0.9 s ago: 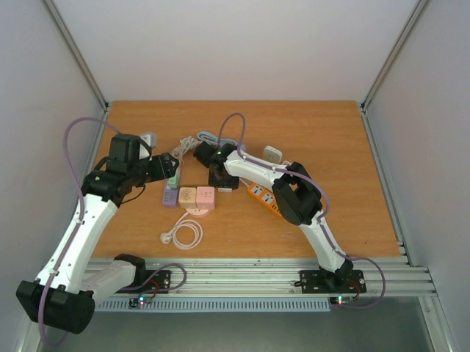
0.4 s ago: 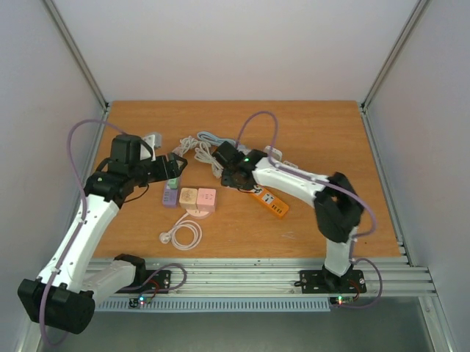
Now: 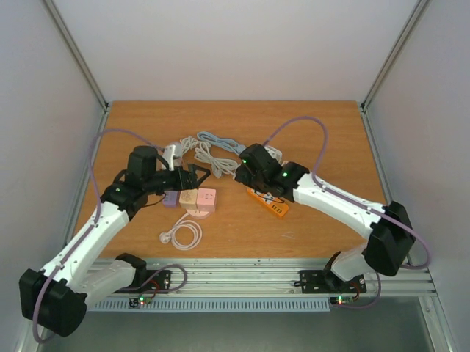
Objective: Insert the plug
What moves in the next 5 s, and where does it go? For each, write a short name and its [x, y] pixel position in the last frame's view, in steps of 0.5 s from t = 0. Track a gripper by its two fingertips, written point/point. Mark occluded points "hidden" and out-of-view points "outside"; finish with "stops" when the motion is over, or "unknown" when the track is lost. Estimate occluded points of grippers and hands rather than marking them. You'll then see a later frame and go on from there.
white plug adapter: hidden [234, 179] [231, 180] [233, 181] [242, 182] [252, 182] [260, 179] [263, 177] [264, 179] [261, 183] [259, 184]
robot's left gripper: [193, 174]/[210, 173] [220, 180]/[231, 182] [227, 180]/[232, 181] [230, 184]/[235, 186] [241, 183]/[246, 187] [252, 181]/[256, 186] [259, 180]/[263, 185] [261, 178]/[266, 183] [263, 182]/[267, 188] [257, 186]/[262, 191] [256, 186]/[260, 191]
robot's right gripper: [236, 172]/[249, 173] [228, 173]/[240, 177] [223, 175]/[234, 180] [238, 168]/[258, 172] [275, 181]/[298, 184] [296, 202]/[320, 205] [294, 210]/[317, 213] [293, 211]/[316, 215] [293, 211]/[316, 215] [292, 210]/[315, 214] [289, 207]/[311, 211]

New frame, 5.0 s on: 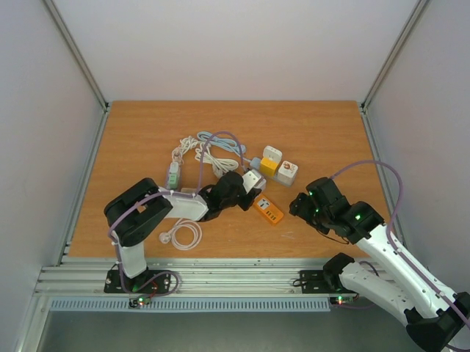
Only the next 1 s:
robot's left gripper: [256, 186]/[260, 191] [241, 182]/[258, 198] [203, 159]/[231, 163]

